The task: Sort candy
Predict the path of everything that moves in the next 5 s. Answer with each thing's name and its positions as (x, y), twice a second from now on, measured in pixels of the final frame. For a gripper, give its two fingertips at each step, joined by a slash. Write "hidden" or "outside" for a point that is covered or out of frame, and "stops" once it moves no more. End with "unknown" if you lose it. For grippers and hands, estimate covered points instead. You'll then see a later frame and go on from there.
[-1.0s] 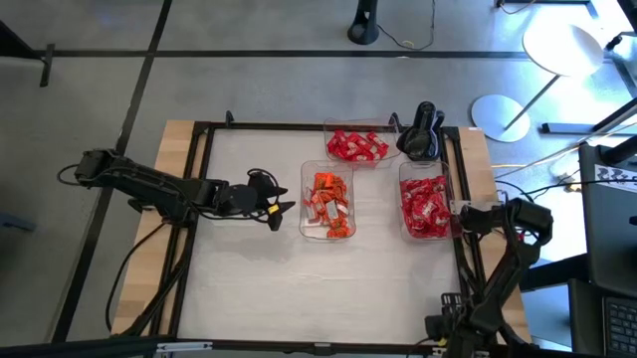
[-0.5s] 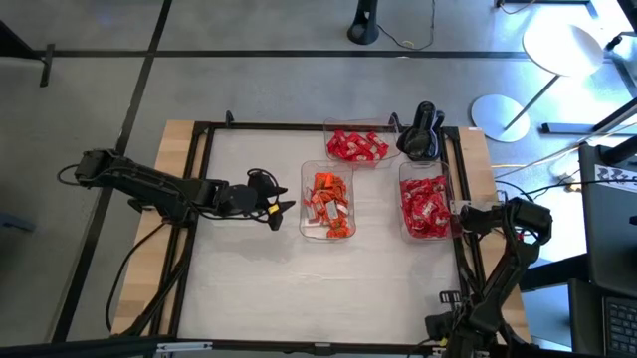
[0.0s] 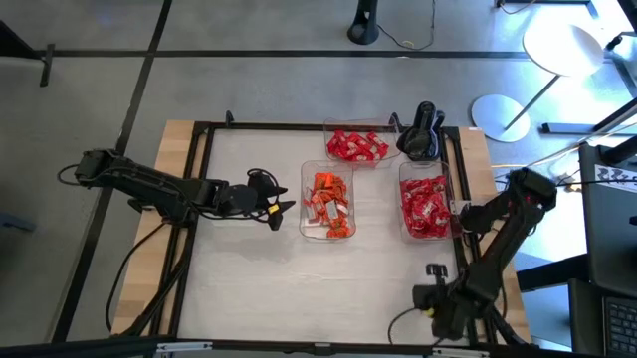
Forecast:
robot's left gripper: (288, 190)/(295, 201) (288, 190)/(295, 201) (288, 191)/(295, 202) (281, 188)/(286, 200) (262, 196)/(262, 196) (259, 190)/(259, 191) (257, 193)/(257, 194) (254, 194)/(254, 195) stops
robot's right gripper: (425, 305)/(425, 305) (421, 249)/(421, 248) (430, 205)/(436, 198) (412, 214)/(419, 199) (380, 215)/(380, 213) (376, 210)/(376, 207) (384, 208)/(383, 206) (391, 191)/(391, 189) (399, 190)/(399, 187) (399, 196)/(399, 193) (399, 196)/(399, 194)

